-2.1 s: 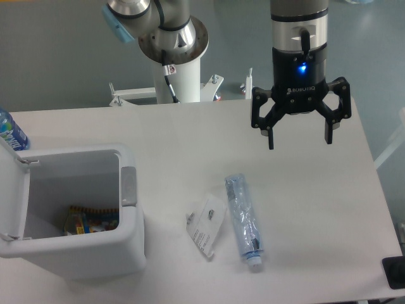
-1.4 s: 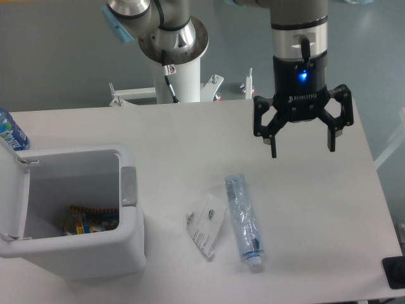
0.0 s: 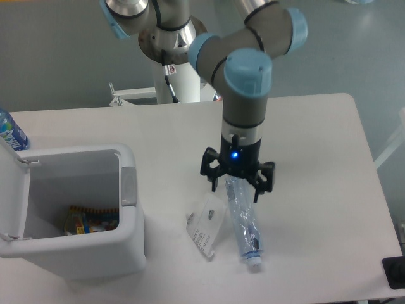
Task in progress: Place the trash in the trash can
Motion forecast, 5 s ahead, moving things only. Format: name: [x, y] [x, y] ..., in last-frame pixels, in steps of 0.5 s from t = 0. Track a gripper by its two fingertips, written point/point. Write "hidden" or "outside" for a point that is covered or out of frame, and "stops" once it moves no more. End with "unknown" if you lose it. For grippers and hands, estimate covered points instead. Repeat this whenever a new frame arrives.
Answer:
white plastic wrapper: [206, 225] [206, 225] [206, 225] [204, 224] [199, 220] [199, 223] [211, 231] [228, 236] [149, 199] [95, 183] [96, 212]
gripper: [255, 198]/[217, 188] [236, 212]/[202, 199] [239, 209]/[206, 197] [232, 209]/[205, 200] [224, 206]/[212, 202] [216, 205]/[216, 205] [218, 205]/[218, 205] [243, 199]/[243, 199] [162, 158]/[162, 158] [103, 145]/[102, 144] [124, 157]/[75, 136]

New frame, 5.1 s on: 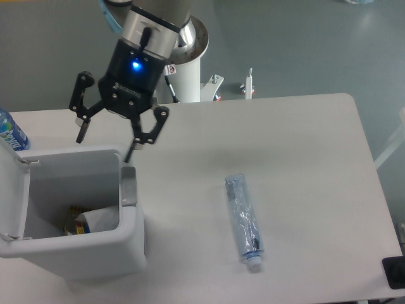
white plastic wrapper: [99, 222] [98, 220] [98, 220] [98, 220] [98, 220] [98, 220] [97, 219] [97, 219] [96, 217] [95, 212] [94, 213]
gripper: [125, 157]/[75, 136] [214, 194]/[162, 192] [261, 224]/[218, 227] [276, 234]/[238, 233] [288, 244]/[251, 244] [281, 248]/[244, 252] [274, 244]/[239, 248] [274, 237]/[240, 240] [272, 238]/[237, 241] [263, 238]/[236, 240] [261, 238]/[237, 240]

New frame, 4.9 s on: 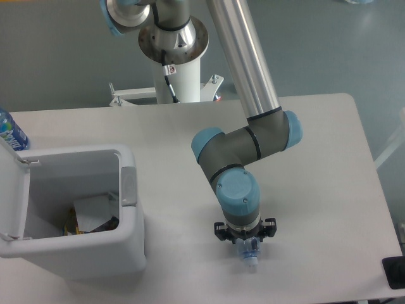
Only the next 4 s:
clear plastic bottle: [243, 220] [244, 221] [260, 222] [277, 224] [262, 216] [183, 199] [93, 196] [74, 201] [88, 218]
gripper: [262, 238]/[236, 240] [260, 238]/[238, 240] [272, 242]/[249, 245] [299, 241]/[270, 244] [306, 225]/[271, 230] [216, 205]/[173, 204] [106, 207]/[62, 200] [73, 224]/[30, 215] [94, 220]/[35, 207]

